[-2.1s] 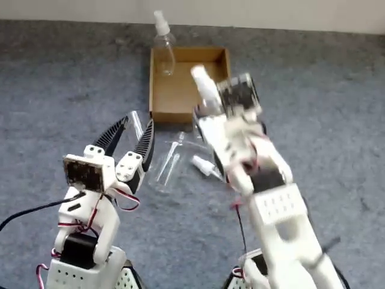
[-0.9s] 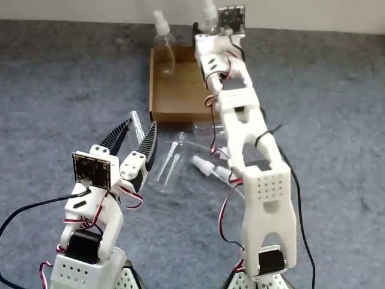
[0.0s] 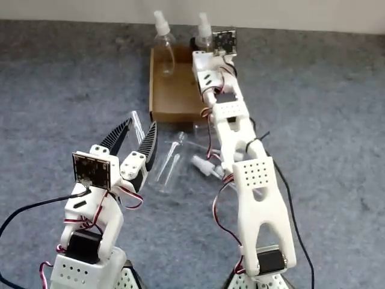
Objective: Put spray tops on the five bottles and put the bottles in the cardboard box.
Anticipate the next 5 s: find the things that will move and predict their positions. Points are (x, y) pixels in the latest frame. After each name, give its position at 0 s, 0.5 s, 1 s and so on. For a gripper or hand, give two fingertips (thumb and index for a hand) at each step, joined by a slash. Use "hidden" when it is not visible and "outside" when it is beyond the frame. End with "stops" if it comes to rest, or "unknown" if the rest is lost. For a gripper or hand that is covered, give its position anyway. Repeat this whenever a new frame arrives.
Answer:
left gripper: (131, 118)/(155, 121) (131, 118)/(155, 121) (131, 118)/(155, 121) (131, 118)/(155, 121) (131, 118)/(155, 121) (113, 120)/(139, 123) (91, 123)/(119, 126) (96, 158)/(120, 164) (81, 190)/(105, 193) (83, 198)/(107, 202) (83, 198)/(107, 202)
right gripper: (192, 39)/(215, 37) (194, 38)/(216, 37) (196, 40)/(221, 39) (190, 14)/(218, 13) (203, 30)/(231, 27) (232, 42)/(260, 41) (265, 54)/(292, 54) (266, 128)/(290, 122) (215, 143)/(239, 135) (208, 131)/(232, 130) (206, 128)/(229, 130)

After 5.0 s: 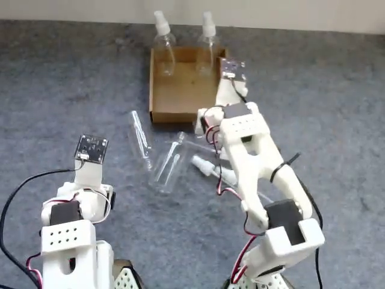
clear plastic bottle: (223, 129) (223, 129) (223, 129) (224, 129) (225, 128) (228, 127) stops
right gripper: (206, 128)/(229, 130) (220, 125)/(242, 129) (251, 125)/(271, 132) (229, 126)/(249, 130) (207, 126)/(228, 128) (208, 120)/(229, 122) (197, 106)/(219, 108) (182, 111)/(205, 111) (175, 112)/(197, 111) (180, 117)/(198, 110) (188, 125)/(198, 110)

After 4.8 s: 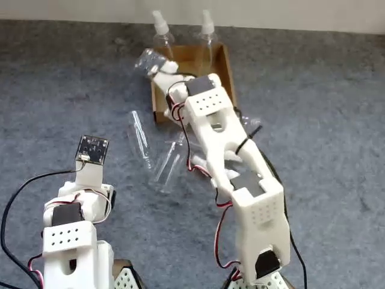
cardboard box: (192, 83) (192, 83) (192, 92) (193, 100) (195, 106) stops
clear bottle with spray top: (163, 45) (163, 45) (163, 54) (164, 60) (165, 65) stops
clear plastic bottle: (206, 53) (206, 53) (207, 63) (208, 71) (209, 75) (210, 77) (209, 75) (203, 70) (198, 65) (197, 88) (196, 84)
white spray top with tube: (208, 35) (208, 35) (209, 45) (210, 52) (211, 57) (212, 59) (210, 57) (203, 52) (196, 46) (189, 68) (187, 67)
clear plastic bottle: (230, 126) (230, 126) (232, 136) (235, 145) (237, 152) stops
clear plastic bottle: (169, 164) (169, 164) (168, 166) (167, 170) (165, 174) stops
white spray top with tube: (217, 151) (217, 151) (216, 154) (215, 159) (214, 166) stops
white spray top with tube: (221, 180) (221, 180) (221, 181) (218, 184) (216, 189) stops
right gripper: (186, 123)/(200, 109) (190, 126)/(196, 112) (193, 135)/(198, 123) (195, 143)/(200, 133) (196, 150)/(201, 139) (197, 152)/(202, 141) (198, 148)/(205, 136) (201, 132)/(214, 119) (204, 115)/(224, 102) (221, 155)/(242, 143) (212, 125)/(235, 115)

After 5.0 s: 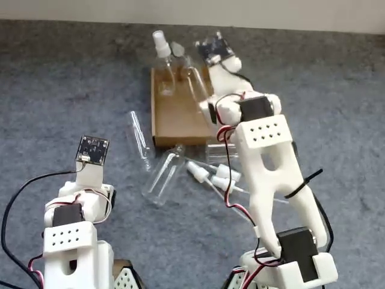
clear plastic bottle: (196, 84) (196, 84) (196, 84) (196, 84) (205, 76) (220, 58) (272, 69) (302, 125) (295, 157) (288, 161) (286, 165)
white spray top with tube: (187, 67) (187, 67) (187, 67) (187, 66) (191, 57) stops
left gripper: (84, 197)/(108, 201) (84, 197)/(108, 201) (84, 197)/(108, 201) (84, 197)/(108, 201) (84, 197)/(108, 201) (84, 197)/(108, 201) (84, 197)/(108, 201) (84, 196)/(108, 199) (86, 193)/(111, 196) (93, 182)/(119, 187) (99, 167)/(126, 172)
right gripper: (212, 125)/(235, 115) (200, 114)/(224, 105) (192, 104)/(215, 96) (191, 99)/(211, 91) (200, 88)/(219, 81) (214, 72)/(235, 66) (262, 84)/(286, 80) (289, 140)/(314, 140) (280, 168)/(306, 169) (272, 167)/(299, 168) (269, 169)/(298, 171)

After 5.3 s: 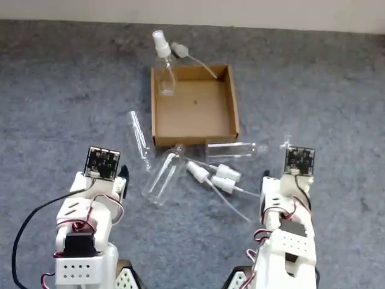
clear plastic bottle: (285, 168) (282, 154) (278, 156) (271, 171) (269, 175) stops
white spray top with tube: (244, 191) (244, 191) (244, 191) (242, 195) (239, 199) stops
left gripper: (97, 161)/(125, 166) (100, 189)/(127, 195) (100, 195)/(127, 201) stops
right gripper: (267, 170)/(297, 173) (266, 157)/(295, 158) (263, 161)/(292, 161) (258, 180)/(286, 180) (256, 188)/(284, 188) stops

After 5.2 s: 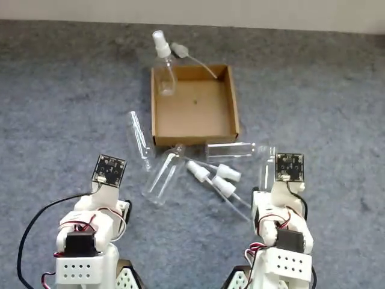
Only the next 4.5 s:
white spray top with tube: (192, 58) (192, 58) (204, 42) (295, 114) stops
human hand: outside (225, 71)/(217, 60) (212, 28)/(209, 21) (328, 95)/(321, 105) outside outside outside outside outside outside

